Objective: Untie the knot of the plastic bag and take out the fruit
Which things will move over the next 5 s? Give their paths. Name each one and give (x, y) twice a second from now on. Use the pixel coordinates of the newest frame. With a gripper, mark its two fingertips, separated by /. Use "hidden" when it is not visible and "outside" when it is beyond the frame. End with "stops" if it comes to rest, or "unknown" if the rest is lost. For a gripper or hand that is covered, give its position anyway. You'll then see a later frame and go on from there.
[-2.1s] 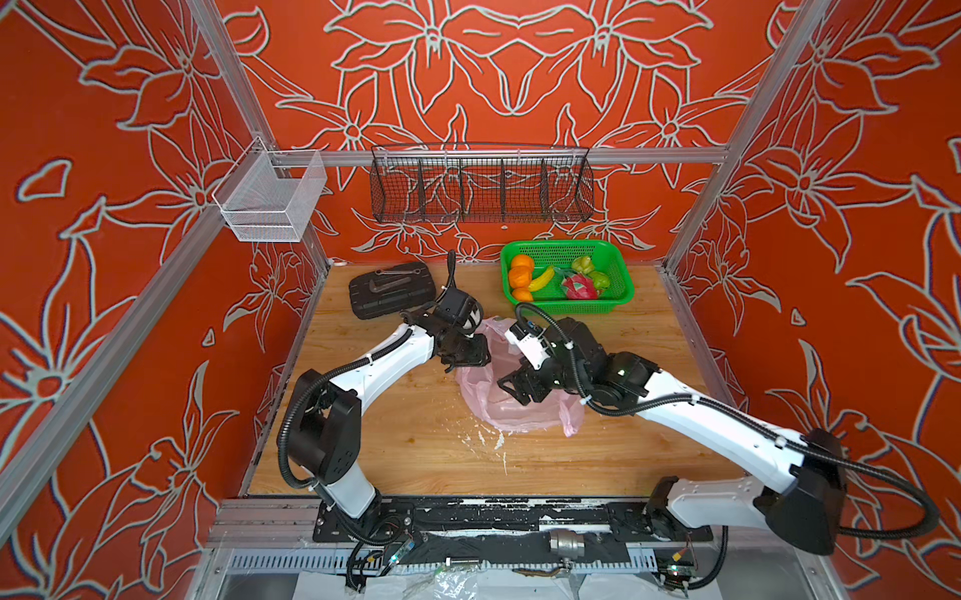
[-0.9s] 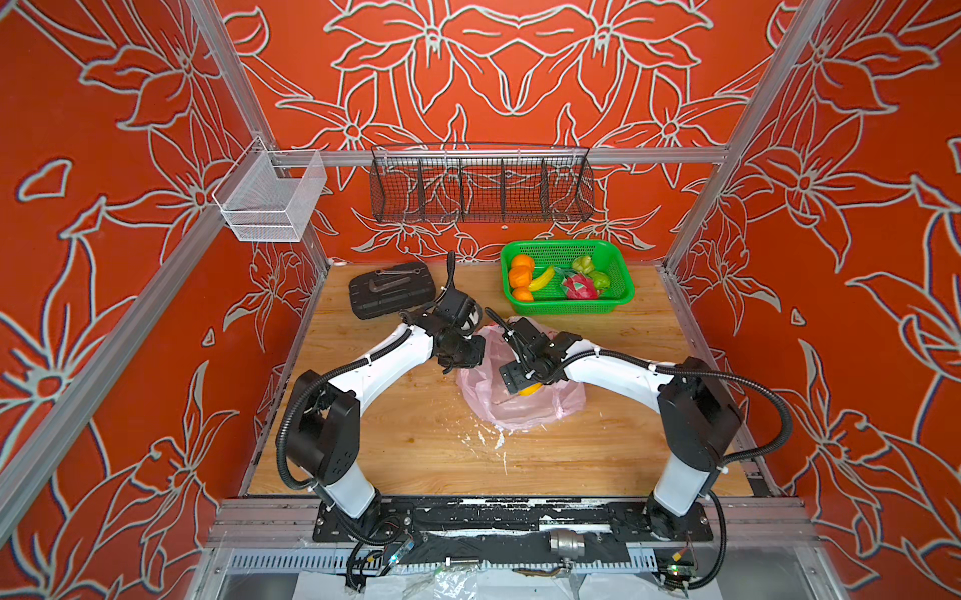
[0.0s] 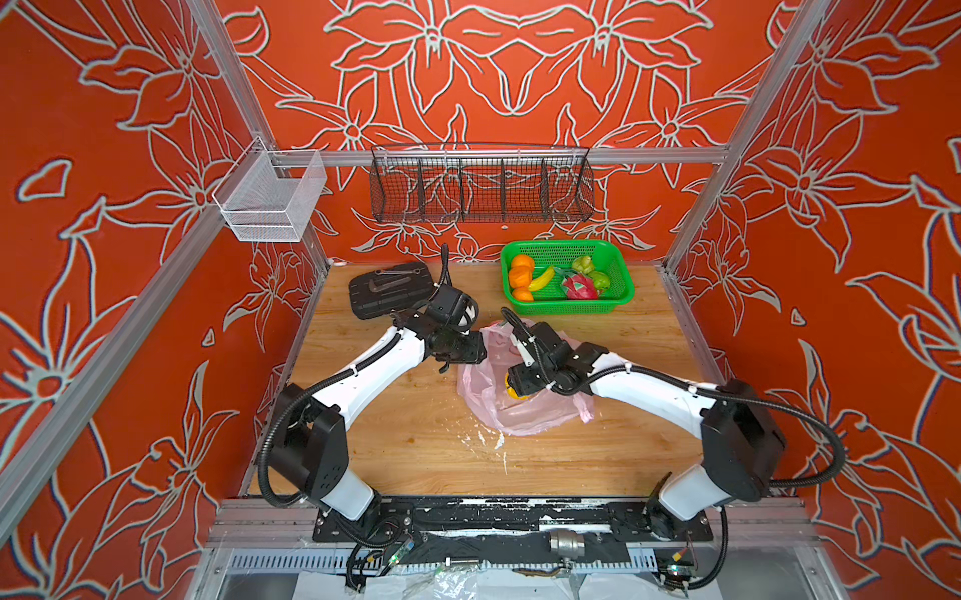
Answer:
pink plastic bag: (524, 379) (525, 378) (525, 377) (526, 376) (526, 376) (526, 376) (526, 376) (525, 378) (524, 381) (534, 382) (551, 380)
yellow lemon-like fruit: (517, 387) (536, 339) (555, 292) (560, 282) (557, 287) (555, 293) stops
left gripper: (480, 361)/(485, 355) (496, 339)/(502, 330) (511, 316)/(519, 304) (518, 315)/(529, 302) (515, 324)/(525, 311) (513, 333)/(521, 320) (513, 335)/(520, 327) (508, 333)/(514, 328) (504, 333)/(510, 329) (504, 339)/(510, 335) (506, 348)/(512, 343)
right gripper: (509, 376)/(520, 396) (532, 331)/(541, 350) (554, 285)/(563, 305) (559, 271)/(569, 289) (558, 266)/(568, 285) (557, 261)/(568, 281) (546, 280)/(558, 302) (515, 340)/(532, 364) (503, 383)/(520, 405) (513, 383)/(528, 402) (526, 369)/(540, 385)

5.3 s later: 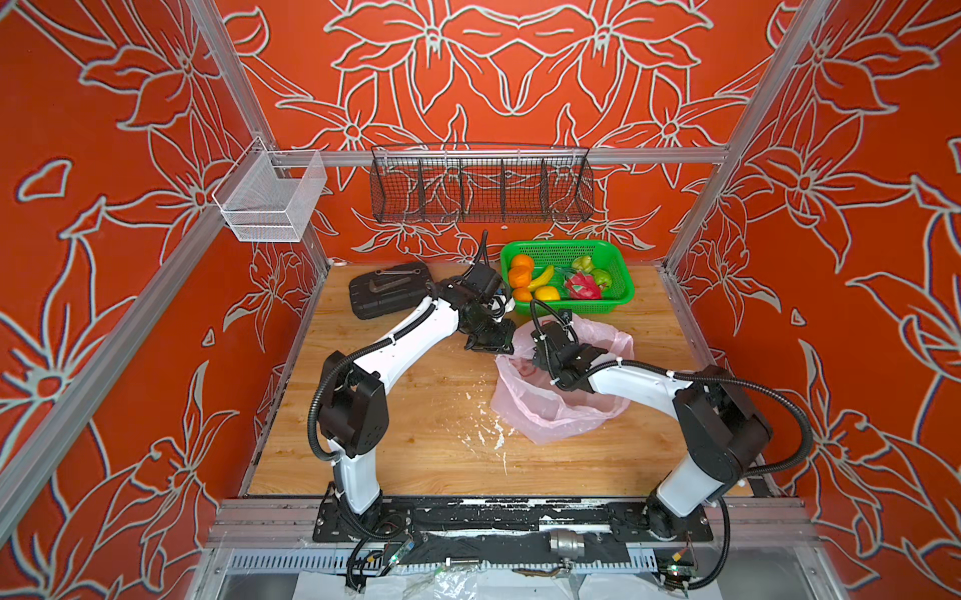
orange fruit: hidden hidden hidden hidden hidden (592, 324) (599, 280) (566, 266) (545, 259) stops
left gripper: (508, 352)/(514, 348) (509, 355)/(515, 351) (514, 357)/(520, 353) (517, 366)/(523, 360) (518, 374)/(527, 363) (521, 379)/(532, 363) (513, 366)/(526, 346) (499, 349)/(508, 328) (493, 357)/(504, 336) (488, 358)/(499, 336) (475, 360)/(480, 336)
right gripper: (533, 360)/(547, 375) (537, 357)/(550, 375) (540, 355)/(549, 375) (543, 351)/(550, 372) (561, 336)/(567, 359) (581, 313)/(586, 339) (592, 273)/(598, 292) (560, 257)/(571, 277) (545, 248)/(554, 270) (550, 252)/(559, 276) (584, 250)/(593, 274)

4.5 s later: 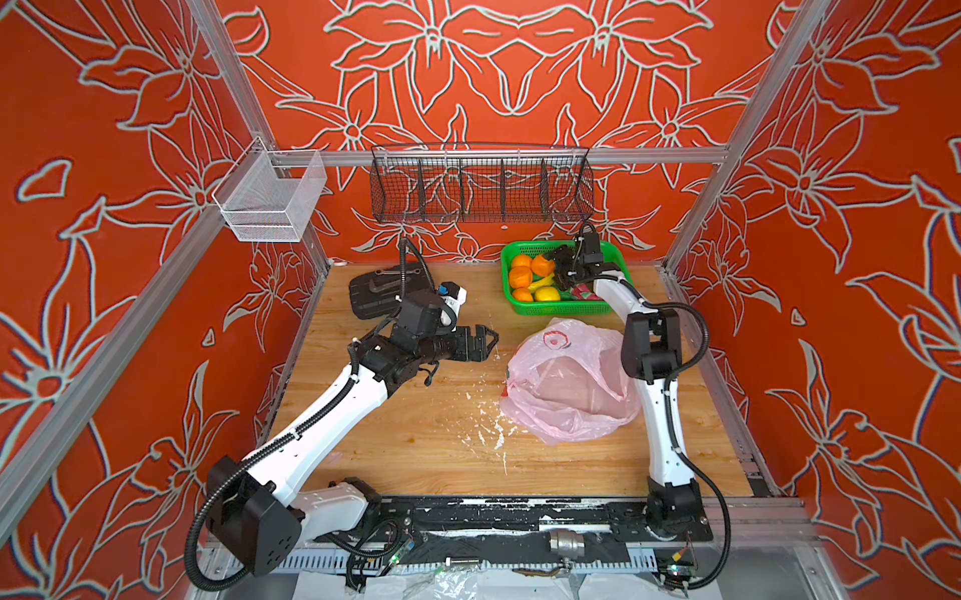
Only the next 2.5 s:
left gripper: (488, 358)/(499, 336) (475, 360)/(480, 336) (434, 381)/(435, 357) (406, 383)/(407, 360) stops
right gripper: (550, 252)/(559, 276) (584, 250)/(593, 274) (640, 340)/(652, 355) (640, 358)/(647, 373) (633, 369)/(641, 378) (632, 369)/(640, 378)

